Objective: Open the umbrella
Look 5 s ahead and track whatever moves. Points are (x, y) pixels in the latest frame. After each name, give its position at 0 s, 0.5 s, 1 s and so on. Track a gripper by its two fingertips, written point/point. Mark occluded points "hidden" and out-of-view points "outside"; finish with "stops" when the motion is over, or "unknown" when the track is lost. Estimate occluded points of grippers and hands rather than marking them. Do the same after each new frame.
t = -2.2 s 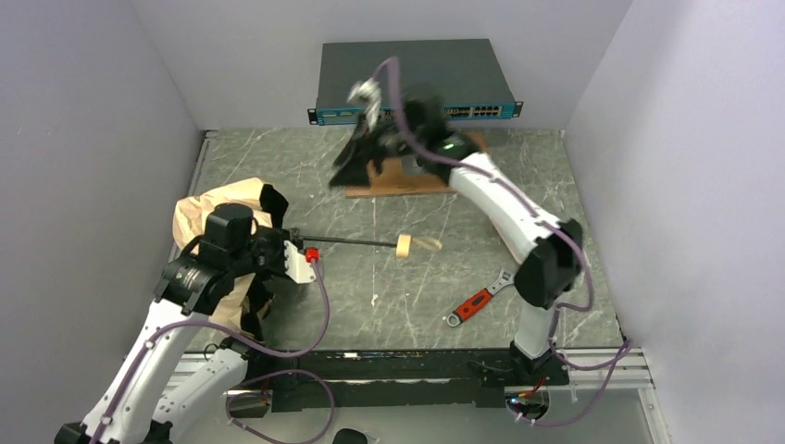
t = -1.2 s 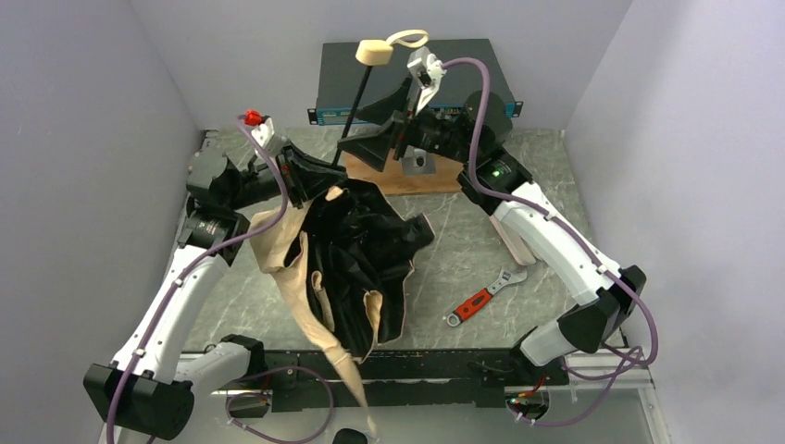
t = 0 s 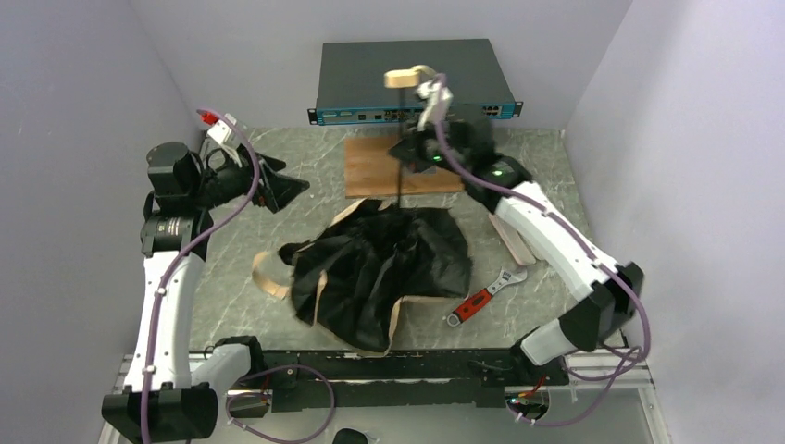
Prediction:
beige and black umbrella: (378, 262) (381, 244) (375, 244) (372, 252) (367, 251) (360, 248) (355, 248) (354, 248) (357, 266) stops
robot's left gripper: (285, 164)/(308, 183) (351, 196)/(359, 221) (318, 214)/(332, 246) (318, 189)/(332, 229) (353, 205)/(356, 212) (305, 195)/(317, 214) (341, 203)/(346, 218) (389, 228)/(390, 239) (381, 231)/(387, 268) (346, 192)/(357, 216) (362, 196)/(369, 213)
robot's right gripper: (388, 150)/(390, 150) (371, 144)/(373, 143) (378, 137)/(379, 136) (380, 149)/(382, 148) (366, 153)/(367, 151) (368, 155)/(369, 154) (373, 151)/(374, 150) (363, 154)/(364, 153) (360, 146)/(361, 145) (361, 157)/(362, 156) (356, 160)/(357, 159)

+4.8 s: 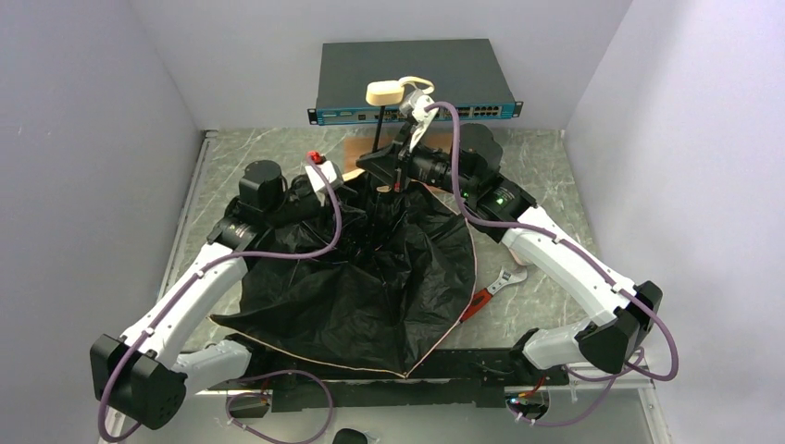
beige and black umbrella: (356, 269) (353, 269) (348, 259) (351, 260) (354, 260) (353, 258) (351, 252) (350, 245) (349, 243) (343, 241) (318, 237)
robot's left gripper: (358, 195)/(365, 212) (366, 208)/(370, 219) (352, 218)/(360, 235) (356, 183)/(364, 205) (367, 203)/(371, 214) (363, 205)/(366, 212) (359, 189)/(364, 200) (365, 193)/(367, 198) (366, 194)/(368, 200) (357, 202)/(360, 210) (334, 200)/(340, 214)
robot's right gripper: (357, 160)/(358, 158) (355, 154)/(357, 153) (358, 145)/(359, 143) (361, 158)/(362, 156) (360, 159)/(361, 157) (353, 156)/(355, 154) (351, 142)/(352, 140) (353, 139)/(355, 138) (356, 142)/(357, 141) (356, 145)/(357, 144) (349, 150)/(350, 149)

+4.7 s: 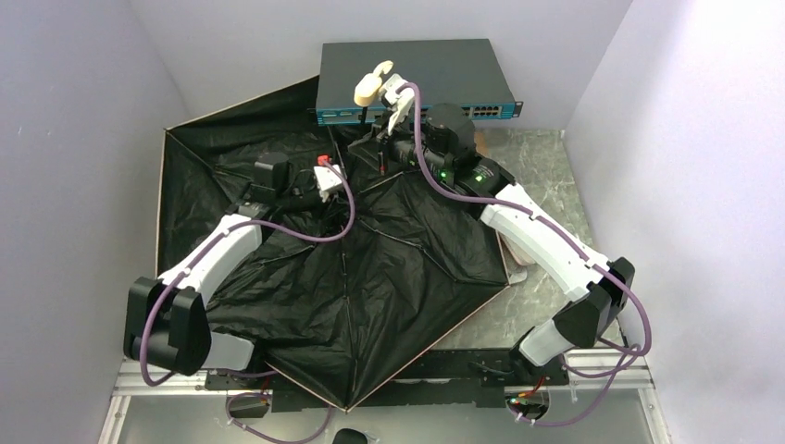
beige and black umbrella: (325, 235) (311, 239) (301, 241) (303, 253) (310, 261) (310, 261) (273, 231) (234, 224) (141, 149) (137, 116) (137, 103)
robot's left gripper: (346, 199)/(349, 206) (329, 202)/(337, 219) (332, 200)/(342, 218) (331, 185)/(343, 211) (344, 197)/(348, 208) (344, 200)/(346, 204) (300, 190)/(303, 195) (265, 189)/(265, 189) (211, 128)/(211, 128) (206, 100)/(206, 101) (214, 102)/(214, 102)
robot's right gripper: (351, 144)/(353, 143) (354, 141)/(355, 139) (355, 132)/(356, 131) (356, 142)/(357, 140) (355, 155)/(356, 154) (356, 156)/(357, 155) (351, 154)/(351, 153) (375, 138)/(379, 130) (404, 130)/(430, 113) (351, 176)/(364, 148) (315, 205)/(326, 178)

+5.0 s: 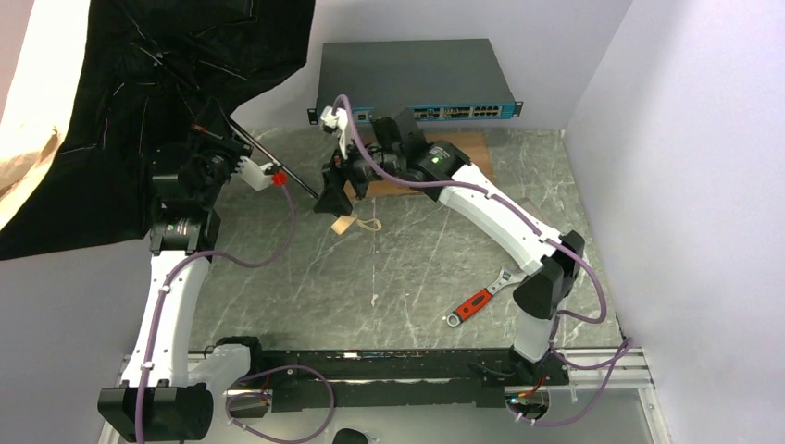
beige and black umbrella: (137, 103) (137, 118) (147, 129) (152, 130) (159, 135) (156, 135) (163, 158) (157, 194) (141, 171) (181, 116) (222, 124)
robot's left gripper: (213, 102)/(213, 102) (212, 102)/(211, 105) (188, 92)/(187, 98) (188, 84)/(187, 89) (192, 87)/(191, 92) (187, 84)/(186, 91) (171, 90)/(167, 112) (215, 144)/(211, 175) (266, 241)/(261, 277) (281, 285)/(276, 321) (284, 289)/(283, 327)
robot's right gripper: (313, 208)/(325, 183) (323, 207)/(323, 206) (326, 199)/(326, 197) (331, 195)/(332, 194) (335, 196)/(336, 194) (332, 192)/(333, 190) (329, 206)/(329, 204) (299, 222)/(300, 220) (274, 209)/(275, 208) (280, 201)/(281, 201) (280, 205)/(295, 198)

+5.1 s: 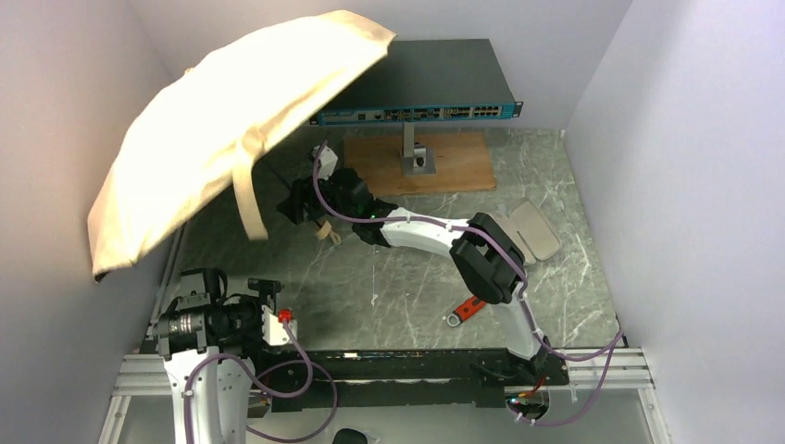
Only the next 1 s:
beige and black umbrella: (233, 135) (241, 197) (244, 243)
robot's left gripper: (284, 287)/(284, 325) (279, 284)/(286, 321) (261, 265)/(280, 295)
robot's right gripper: (277, 208)/(296, 198) (286, 228)/(310, 211) (323, 220)/(345, 195)

